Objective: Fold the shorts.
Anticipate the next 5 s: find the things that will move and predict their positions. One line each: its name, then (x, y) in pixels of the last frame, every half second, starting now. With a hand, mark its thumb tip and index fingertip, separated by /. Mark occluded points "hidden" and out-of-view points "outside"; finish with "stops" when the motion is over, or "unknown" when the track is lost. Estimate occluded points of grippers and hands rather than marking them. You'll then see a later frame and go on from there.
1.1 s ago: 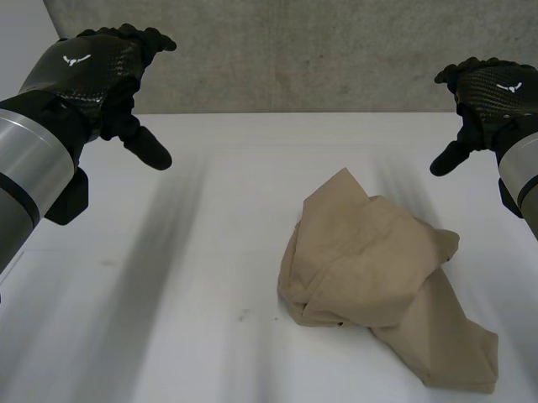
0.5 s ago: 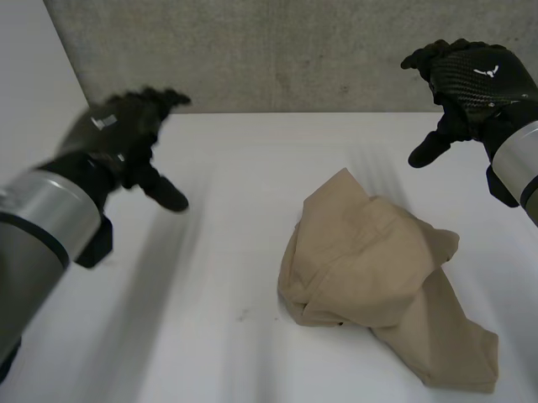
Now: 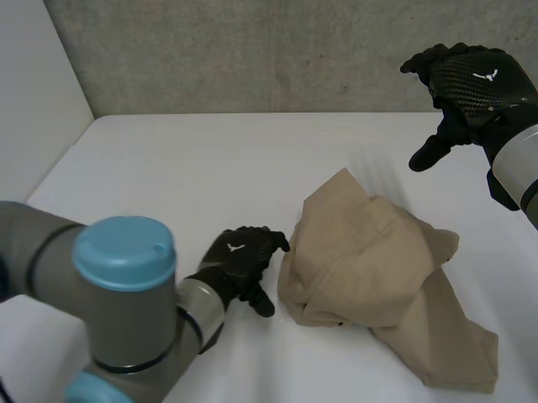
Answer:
tan shorts: (381, 281) (320, 260) (164, 183) (267, 241) (267, 241) (261, 240) (251, 239) (239, 241) (229, 256) (229, 255) (229, 250)
left robot hand: (270, 312)/(288, 249) (244, 231)/(248, 209) (211, 92)/(222, 51) (286, 225)/(316, 137) (215, 290)/(232, 226) (208, 271)/(218, 222) (207, 226)/(213, 193) (198, 198)/(201, 169) (170, 254)/(176, 190) (191, 343)/(203, 284) (198, 296)/(199, 275)
right robot hand: (413, 167)/(402, 70) (412, 170)/(401, 74) (410, 172)/(398, 75) (416, 197)/(389, 107) (393, 267)/(350, 221) (366, 253)/(336, 227) (349, 219)/(328, 196) (341, 195)/(326, 166) (369, 222)/(340, 154) (370, 263)/(334, 206) (333, 239)/(320, 214)

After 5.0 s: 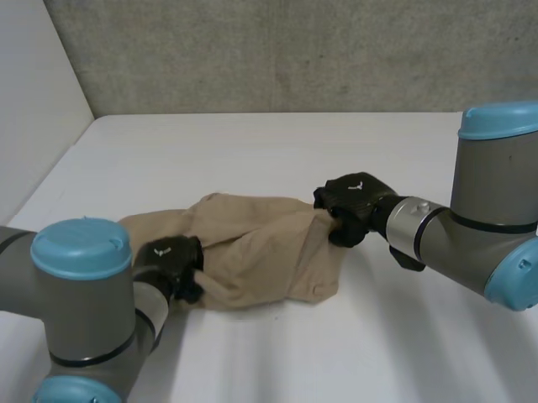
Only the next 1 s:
tan shorts: (229, 250) (253, 161) (277, 72)
robot's left hand: (181, 287) (123, 156) (139, 64)
robot's right hand: (347, 230) (443, 110) (422, 47)

